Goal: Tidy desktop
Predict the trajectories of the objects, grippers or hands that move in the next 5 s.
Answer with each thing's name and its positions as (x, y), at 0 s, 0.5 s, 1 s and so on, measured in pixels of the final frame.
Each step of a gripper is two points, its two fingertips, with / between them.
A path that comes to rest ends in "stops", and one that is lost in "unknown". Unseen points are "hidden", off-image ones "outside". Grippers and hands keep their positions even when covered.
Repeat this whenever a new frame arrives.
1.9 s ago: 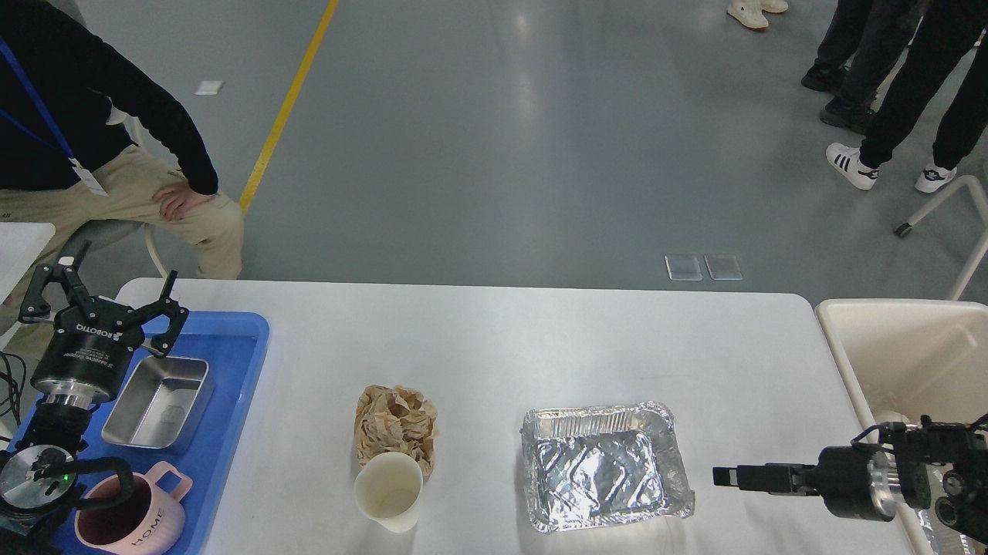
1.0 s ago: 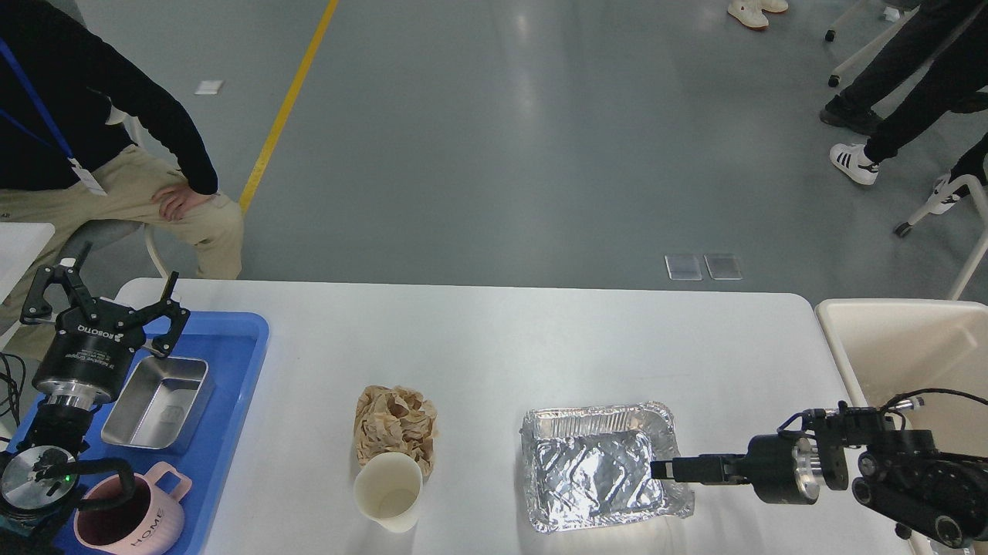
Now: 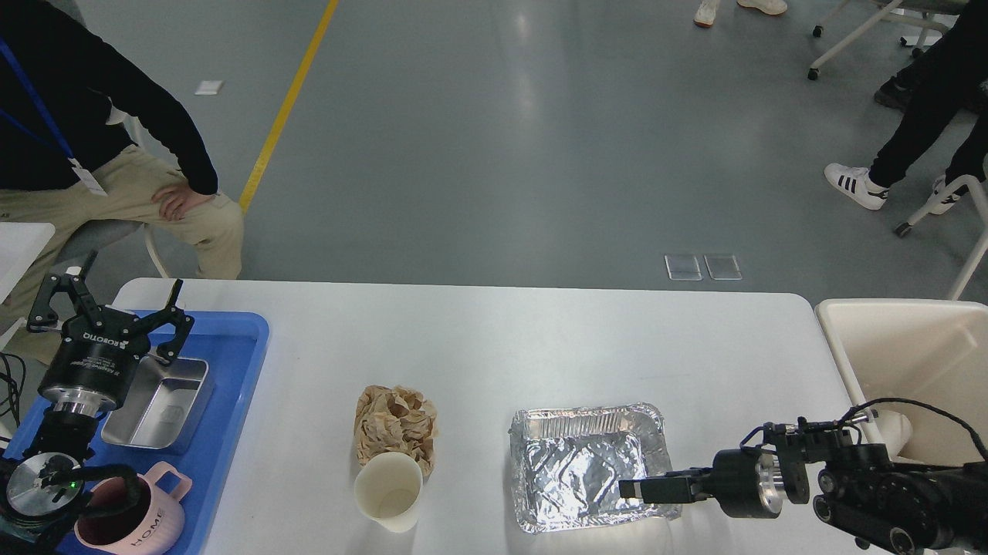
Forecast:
aluminum foil tray: (593, 469) (580, 482) (592, 491) (639, 409) (667, 347) (667, 323) (650, 316) (633, 312) (616, 307) (593, 297) (584, 289)
robot's left gripper: (104, 252)/(180, 279) (106, 252)/(182, 279) (107, 255)/(182, 282) (112, 256)/(187, 282) (117, 263)/(190, 289) (113, 271)/(184, 299) (81, 266)/(155, 294) (32, 254)/(111, 283) (77, 276)/(118, 331) outside outside
robot's right gripper: (614, 486)/(647, 479) (625, 492)/(625, 492) (638, 481)/(638, 481) (687, 412)/(687, 412) (733, 351)/(733, 351) (727, 354)/(727, 354) (702, 349)/(702, 349) (681, 342)/(681, 342) (669, 350)/(669, 350) (646, 343)/(646, 343) (635, 336)/(635, 336)

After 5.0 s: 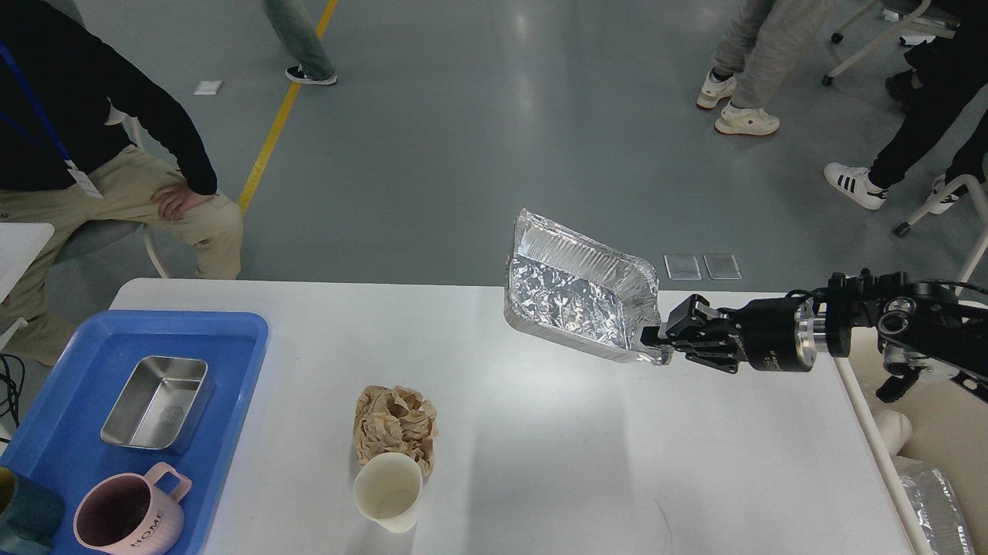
aluminum foil tray: (584, 288) (582, 290) (584, 290) (585, 293) (582, 293) (585, 291) (585, 291) (588, 285) (588, 281) (592, 270) (598, 261)
robot's left gripper: outside outside (112, 320)/(71, 343) (173, 408)/(135, 381) (258, 364)/(221, 336) (321, 371)/(287, 344) (324, 414)/(288, 386) (364, 458)/(329, 425) (358, 473)/(322, 442) (378, 473)/(343, 436) (390, 477)/(359, 442)
robot's right gripper: (635, 335)/(635, 335) (634, 334)/(634, 334) (636, 334)/(636, 334) (636, 336)/(636, 336) (634, 335)/(634, 335) (638, 334)/(638, 334) (636, 334)/(636, 334) (638, 331)/(638, 331) (639, 326)/(639, 326) (639, 314)/(639, 314) (650, 307)/(650, 307)

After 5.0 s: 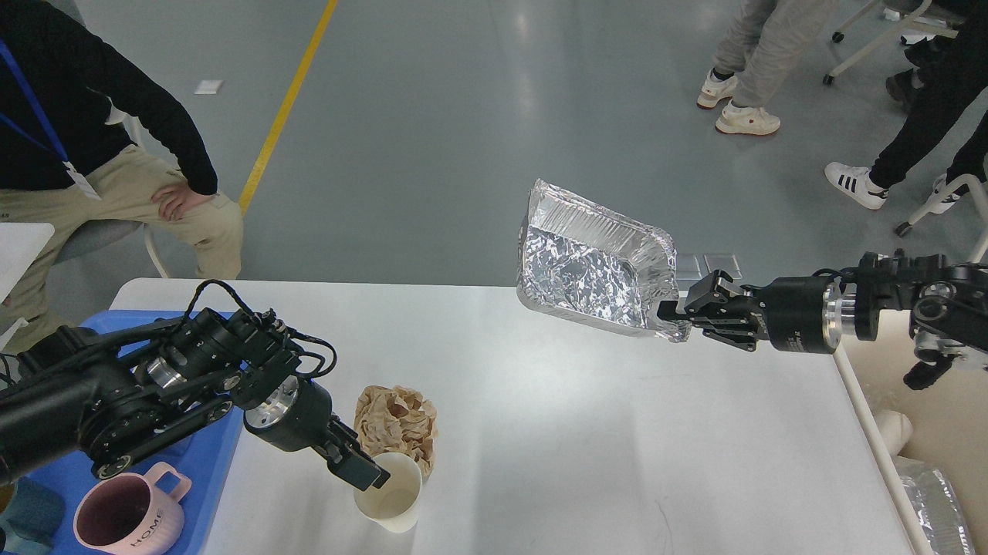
aluminum foil tray: (599, 261) (602, 262) (602, 266) (607, 268) (611, 309) (604, 350) (598, 364) (589, 375) (575, 376) (584, 380) (590, 381)
white paper cup: (389, 492) (390, 493) (393, 499) (374, 507) (338, 451) (330, 355) (359, 280) (401, 221) (504, 278) (588, 333) (597, 347)
robot's left gripper: (389, 474)/(360, 440) (400, 481)/(383, 454) (401, 482)/(401, 481) (386, 489)/(386, 489) (340, 427)/(340, 427) (323, 331)/(323, 331) (316, 206)/(316, 206) (398, 192)/(397, 191) (518, 240)/(517, 239) (592, 306)/(591, 304) (598, 318)/(596, 311)
robot's right gripper: (650, 307)/(650, 307) (653, 309)/(653, 309) (654, 313)/(654, 313) (657, 310)/(657, 310) (664, 347)/(664, 347) (660, 385)/(660, 385) (660, 394)/(660, 394) (646, 401)/(646, 401) (634, 398)/(634, 398) (646, 392)/(646, 392) (653, 392)/(653, 392)

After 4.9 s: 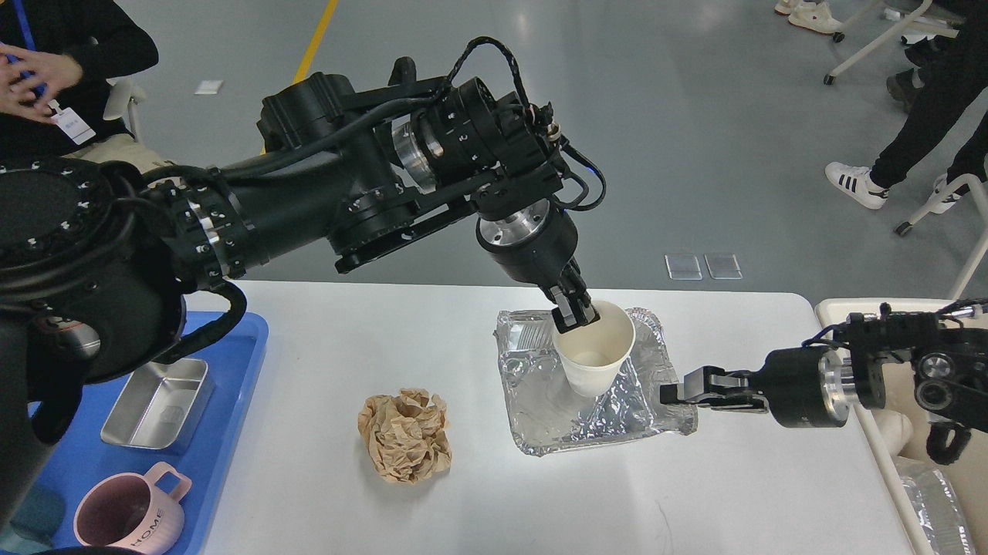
aluminum foil tray: (590, 381) (592, 383) (596, 390) (601, 400) (603, 401) (602, 399) (602, 401) (599, 401) (597, 395) (594, 387) (597, 384)
white paper cup: (593, 345) (621, 354) (648, 365) (656, 378) (660, 384) (658, 383) (658, 384) (656, 384) (655, 376) (655, 368) (658, 364)
robot's left gripper: (596, 316)/(595, 312) (613, 329)/(602, 299) (645, 299)/(617, 253) (448, 128)/(396, 121) (258, 204)/(205, 215) (115, 323)/(44, 333) (97, 262)/(56, 310) (105, 275)/(65, 322) (208, 355)/(154, 355) (305, 393)/(260, 363) (389, 416)/(353, 374)
robot's right gripper: (653, 392)/(653, 392) (658, 391)/(658, 391) (661, 400)/(661, 400) (664, 407)/(664, 407) (666, 418)/(666, 418) (663, 415)/(663, 415) (664, 416)/(664, 416) (662, 416)/(662, 416) (659, 408)/(659, 408) (657, 401)/(657, 401) (659, 396)/(659, 396)

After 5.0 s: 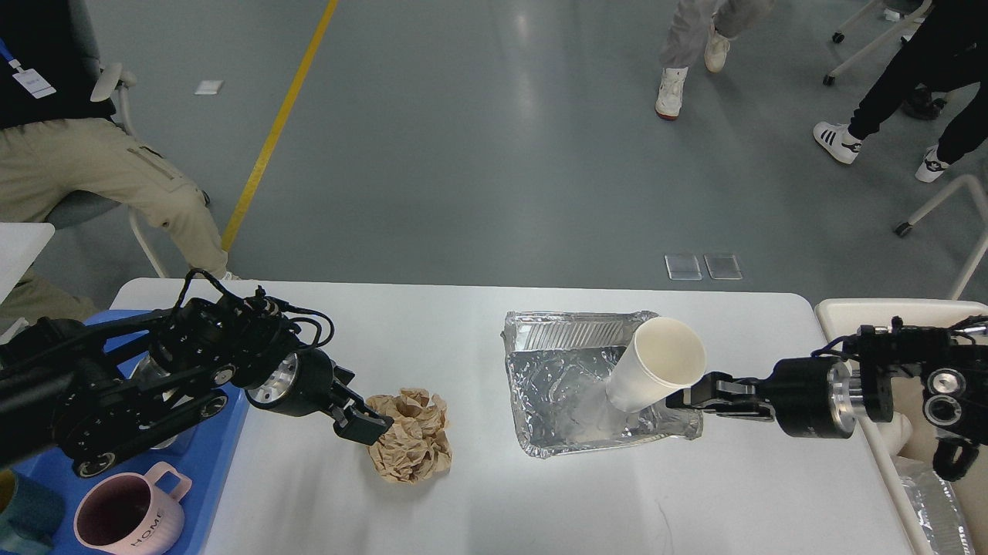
aluminum foil tray: (597, 384) (602, 379) (602, 379) (607, 383) (611, 388) (617, 388) (617, 387) (615, 380) (614, 379) (611, 374) (607, 373)
white paper cup: (658, 364) (661, 362) (662, 362) (666, 368) (670, 373) (676, 375) (676, 373) (673, 366) (673, 362) stops
crumpled brown paper: (406, 435) (409, 427) (411, 433) (365, 431) (292, 420) (188, 310) (85, 236) (80, 247) (205, 238) (436, 219) (596, 259)
robot's left gripper: (389, 416)/(352, 374) (428, 425)/(391, 386) (426, 431)/(415, 416) (394, 439)/(393, 436) (311, 411)/(308, 407) (204, 305)/(198, 304) (89, 232)/(84, 235) (76, 238)/(70, 243) (191, 238)/(183, 235) (414, 195)/(408, 187) (620, 242)/(615, 230)
robot's right gripper: (659, 396)/(659, 396) (663, 394)/(663, 394) (664, 395)/(664, 395) (666, 395)/(666, 395) (672, 406)/(672, 406) (679, 408)/(679, 408) (678, 406)/(678, 406) (676, 398)/(676, 398) (676, 393)/(676, 393) (673, 392)/(673, 392) (667, 388)/(667, 388)

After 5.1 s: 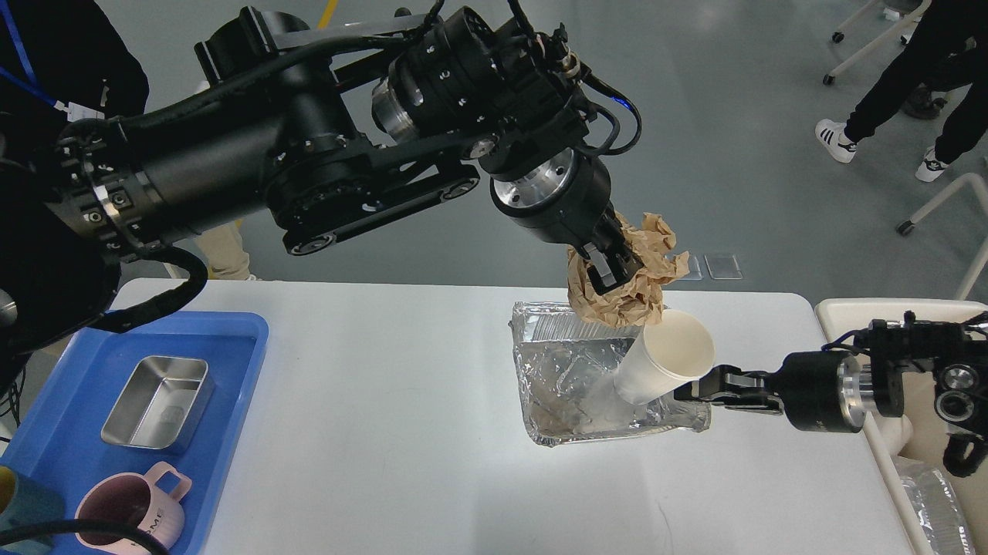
aluminum foil tray: (607, 373) (607, 363) (609, 351) (617, 340) (622, 346) (628, 359) (635, 366) (646, 373) (668, 373) (716, 353) (770, 321)
white paper cup: (667, 356) (665, 347) (674, 336) (680, 330) (687, 340) (693, 354) (699, 363) (710, 370) (732, 369) (785, 358) (848, 336)
crumpled brown paper: (625, 271) (607, 280) (608, 269) (613, 259) (608, 297) (609, 364) (616, 363) (628, 369) (650, 368) (700, 348) (767, 310)
robot's left gripper: (638, 257)/(633, 245) (626, 281)/(615, 254) (637, 296)/(610, 232) (654, 291)/(623, 224) (665, 263)/(631, 195) (655, 241)/(619, 175) (433, 127)/(375, 116) (201, 123)/(191, 173) (94, 208)/(157, 259) (107, 262)/(179, 303) (119, 258)/(189, 300)
robot's right gripper: (667, 388)/(667, 388) (671, 383)/(671, 383) (673, 366)/(673, 366) (679, 361)/(679, 361) (687, 366)/(687, 366) (694, 371)/(694, 371) (696, 384)/(696, 384) (707, 393)/(707, 393) (739, 391)/(739, 391) (771, 387)/(771, 387) (854, 371)/(854, 371)

